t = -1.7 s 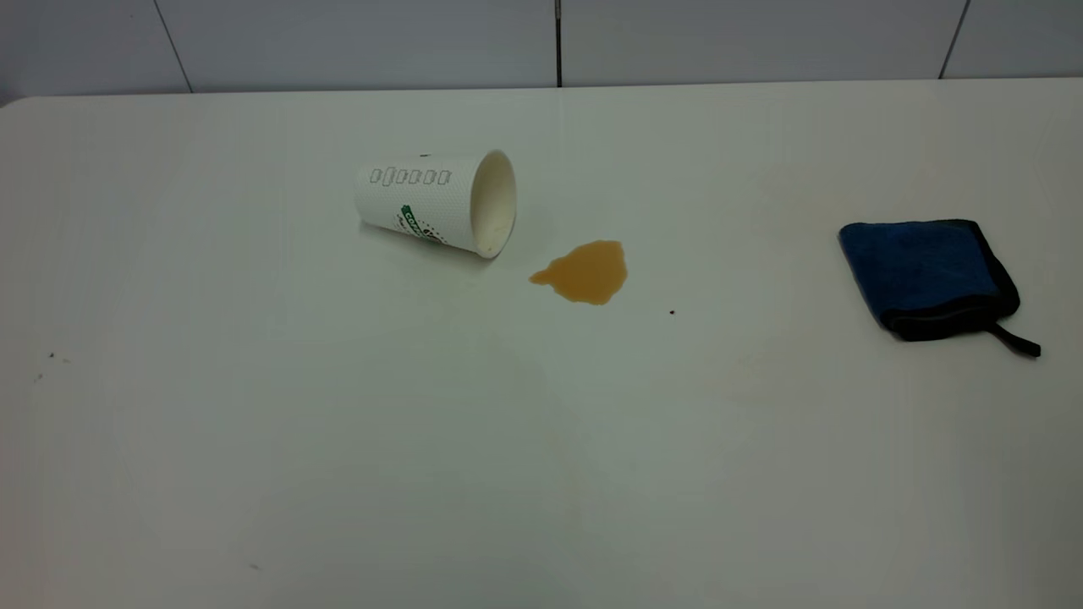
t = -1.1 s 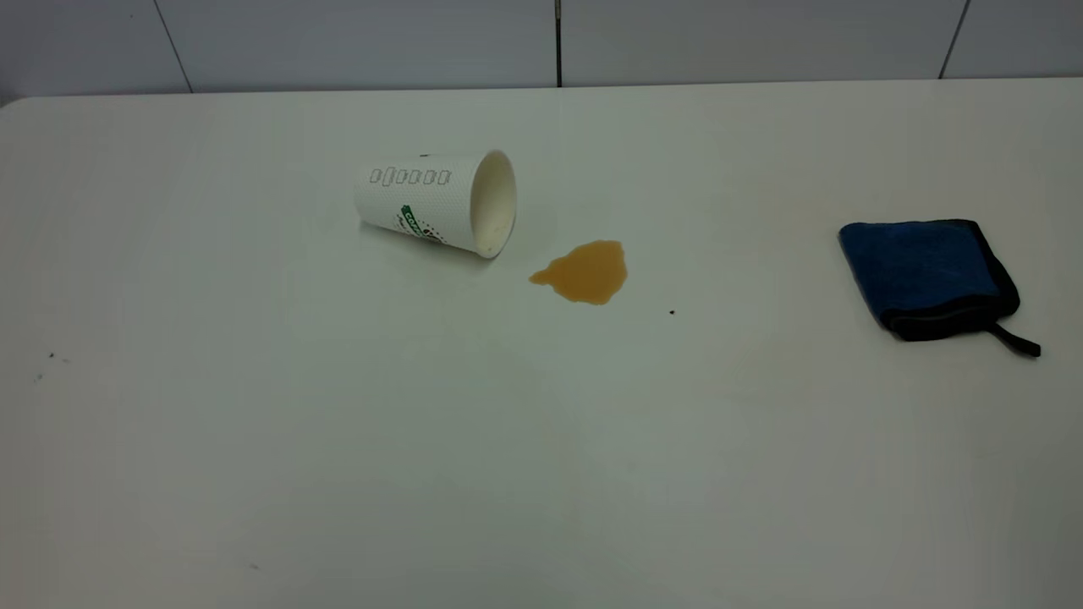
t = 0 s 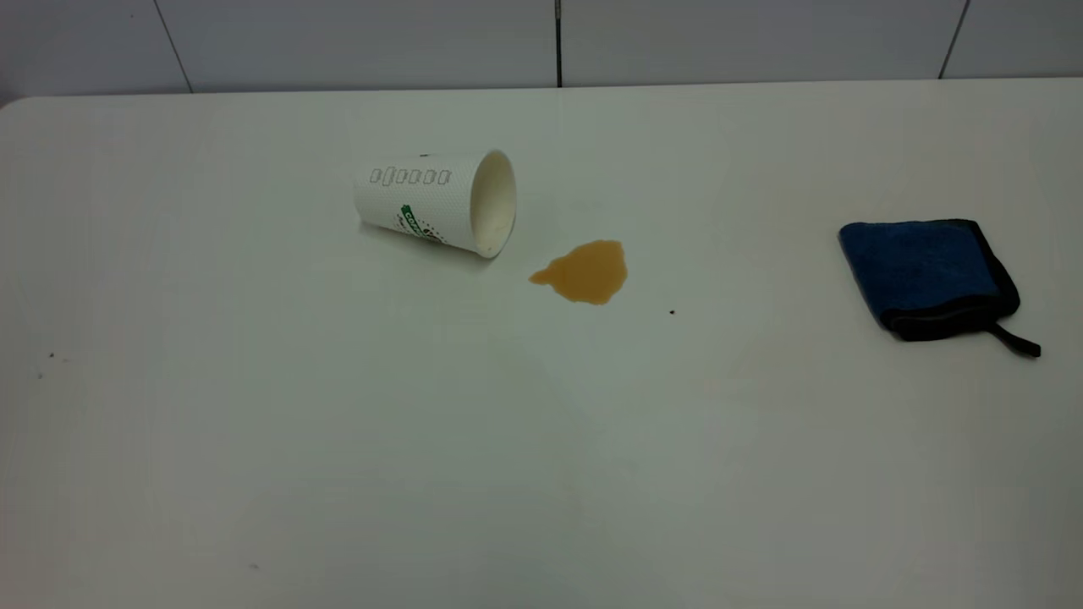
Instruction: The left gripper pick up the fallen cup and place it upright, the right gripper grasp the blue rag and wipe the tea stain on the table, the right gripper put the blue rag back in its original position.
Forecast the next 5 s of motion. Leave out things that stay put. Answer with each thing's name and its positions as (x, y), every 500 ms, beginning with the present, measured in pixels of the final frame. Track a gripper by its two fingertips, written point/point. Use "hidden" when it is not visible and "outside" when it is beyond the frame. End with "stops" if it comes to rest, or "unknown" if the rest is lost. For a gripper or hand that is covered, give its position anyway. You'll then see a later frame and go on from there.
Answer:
white paper cup: (437, 203) (437, 203) (437, 203) (437, 203) (437, 203) (437, 203) (428, 202) (407, 200) (407, 174) (428, 116) (428, 166)
robot's left gripper: outside outside (403, 34)/(463, 60) (551, 83)/(603, 99) (477, 70)/(531, 114) (481, 125)/(534, 163) (457, 139)/(508, 176) (422, 148)/(466, 181) (418, 124)/(422, 126) (376, 73)/(377, 73) (390, 126)/(390, 126)

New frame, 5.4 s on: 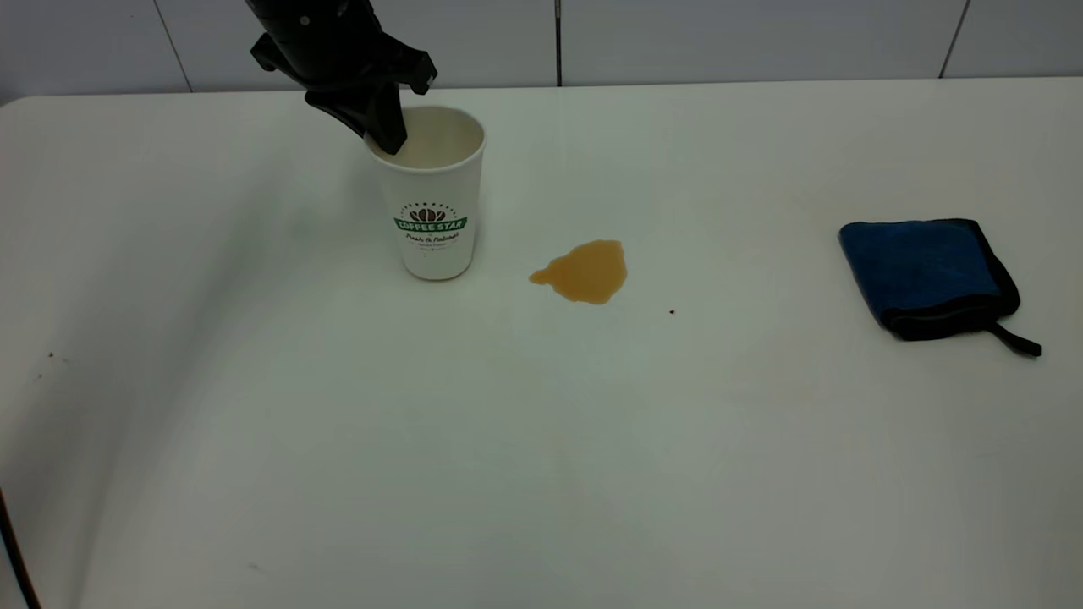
robot's left gripper: (394, 139)/(396, 139) (376, 149)/(414, 156) outside outside outside outside outside outside stops
robot's right gripper: outside outside outside outside outside outside outside outside outside outside (949, 206)/(1030, 193)

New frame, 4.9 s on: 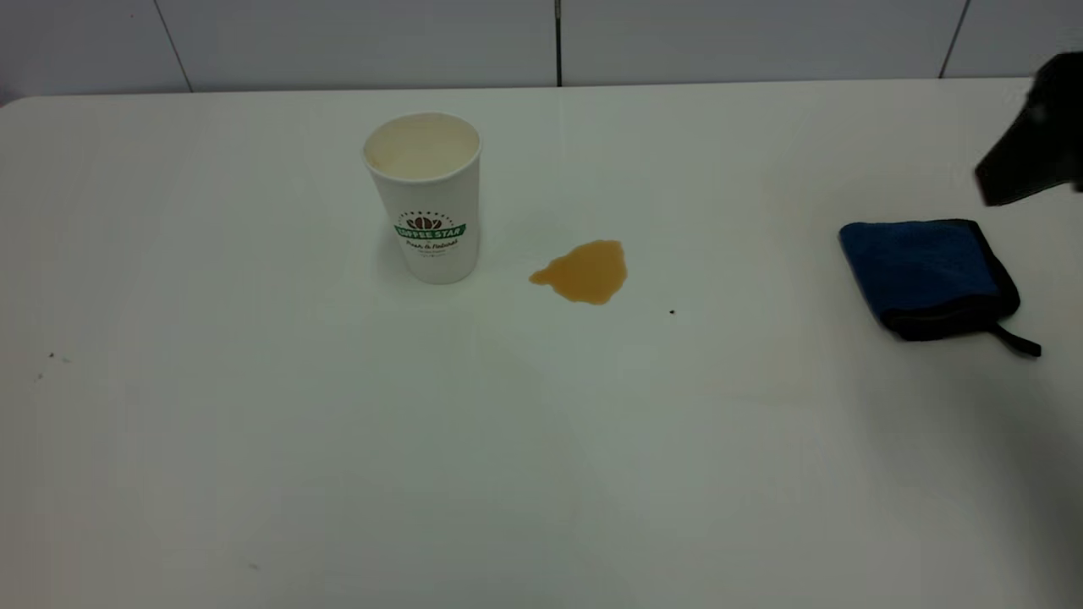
blue rag with black trim: (931, 279) (931, 279) (931, 279) (882, 267) (733, 237) (636, 236) (646, 271) (651, 298) (617, 295) (623, 387) (826, 294)
robot's right gripper: (996, 186)/outside (853, 253)/(912, 236) (907, 264)/(967, 248) (898, 279)/(916, 274) (702, 207)/(706, 205) (589, 236)/(592, 233) (586, 310)/(588, 308) (661, 281)/(664, 278) (588, 290)/(592, 288) (616, 376)/(620, 374) (836, 276)/(841, 275)

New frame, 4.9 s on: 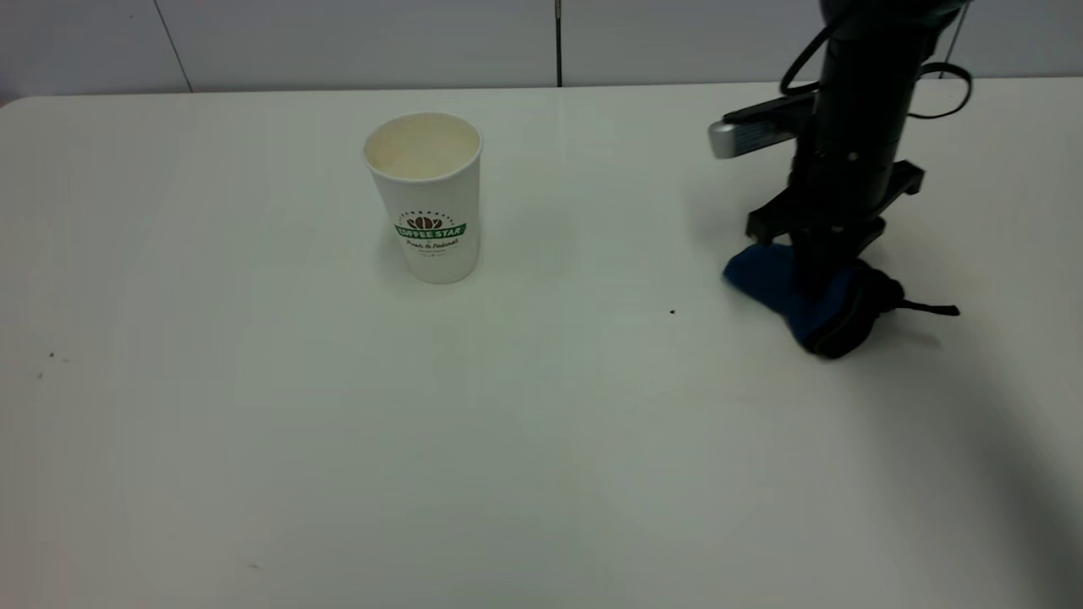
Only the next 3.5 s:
blue rag with black trim: (817, 298) (870, 271) (902, 255) stops
robot's right gripper: (813, 289)/(818, 287) (887, 249)/(902, 247) (889, 100)/(968, 86) outside outside outside outside outside

